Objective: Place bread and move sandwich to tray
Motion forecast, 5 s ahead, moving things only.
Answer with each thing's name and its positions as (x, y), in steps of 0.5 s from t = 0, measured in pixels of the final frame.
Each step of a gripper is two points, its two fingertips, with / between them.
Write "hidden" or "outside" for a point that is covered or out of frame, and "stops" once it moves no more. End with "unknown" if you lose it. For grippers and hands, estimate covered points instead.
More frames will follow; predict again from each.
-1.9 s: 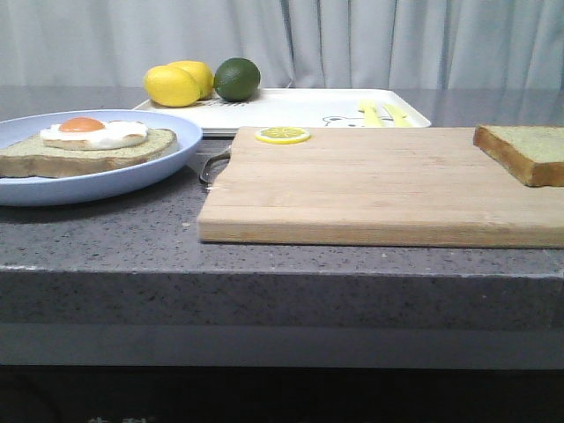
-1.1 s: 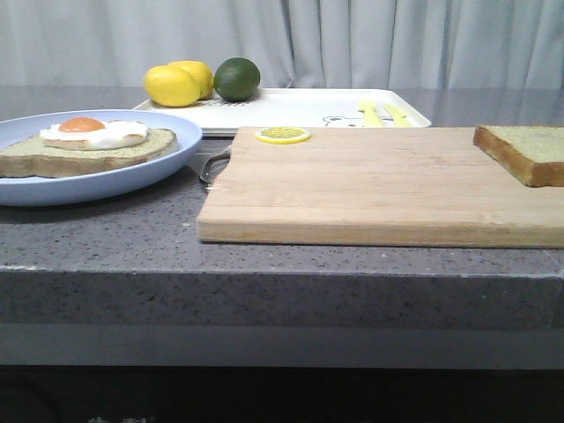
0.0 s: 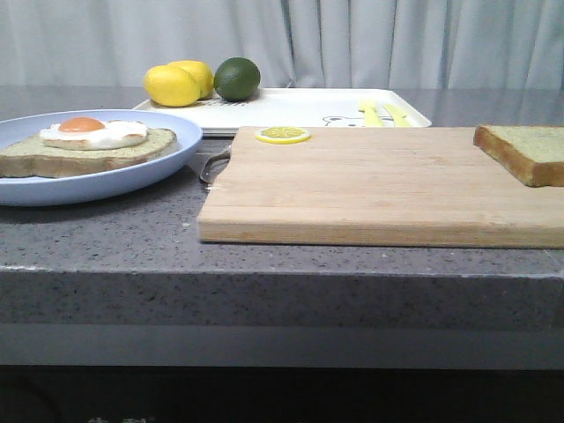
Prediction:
plain bread slice: (536, 153) (536, 153) (536, 153) (536, 153) (536, 153) (536, 153) (530, 153) (518, 96) (411, 15) (126, 15) (73, 72)
robot's right gripper: outside outside outside outside outside outside outside outside outside outside (145, 25)/(154, 42)

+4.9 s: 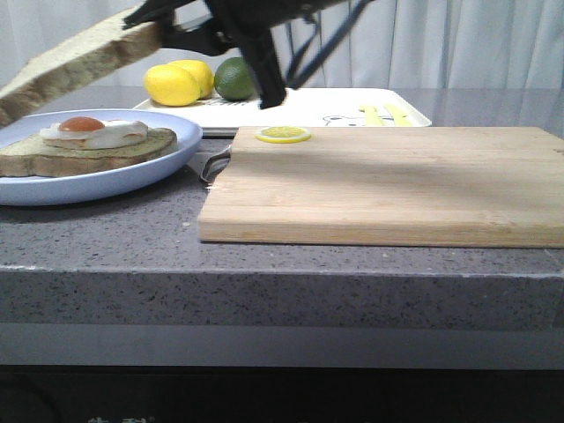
plain bread slice: (75, 67) (67, 92) (74, 106) (83, 113) stops
robot's right gripper: (162, 25)/(170, 42) (142, 53)/(148, 68) (143, 68)/(153, 92) (167, 46)/(202, 94) outside outside outside stops

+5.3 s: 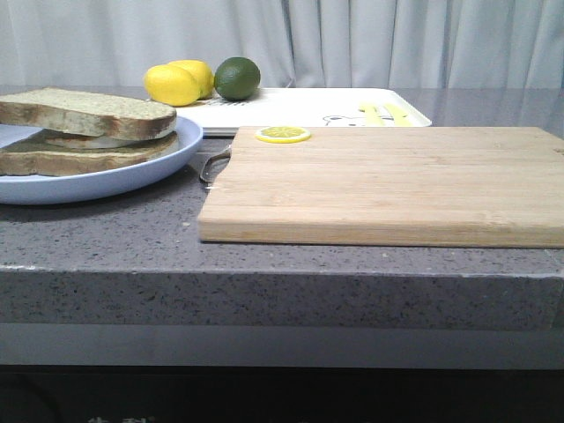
plain bread slice: (87, 113) (104, 6) (196, 5) (216, 53) (226, 75) stops
light blue plate: (81, 156) (104, 43) (193, 41) (209, 88) (215, 108) stops
bread slice with fried egg: (88, 149) (110, 39) (200, 34) (218, 79) (225, 98) stops
robot's left gripper: outside outside (108, 49)/(110, 47) (134, 97)/(136, 95) (129, 91)/(144, 73) outside outside outside outside outside outside

